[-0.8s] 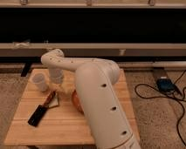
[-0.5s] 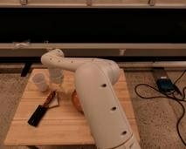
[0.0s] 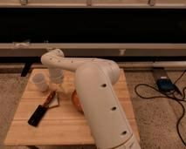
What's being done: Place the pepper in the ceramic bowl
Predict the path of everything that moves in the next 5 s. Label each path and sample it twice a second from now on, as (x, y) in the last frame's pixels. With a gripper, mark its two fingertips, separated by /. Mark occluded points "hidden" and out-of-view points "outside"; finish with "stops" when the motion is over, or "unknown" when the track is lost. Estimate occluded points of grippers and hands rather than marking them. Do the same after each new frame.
dark red pepper: (50, 98) (50, 98) (50, 98) (50, 98) (50, 98) (50, 99) (50, 99) (51, 99) (61, 95) (73, 94) (78, 96)
robot's right gripper: (65, 94)/(49, 88) (65, 94)/(49, 88) (65, 94)/(49, 88) (65, 94)/(49, 88) (60, 95)/(43, 90) (59, 97)/(42, 93) (56, 99)/(45, 97) (53, 97)/(52, 97) (64, 93)/(63, 93) (77, 93)/(76, 92) (84, 97)/(79, 92)

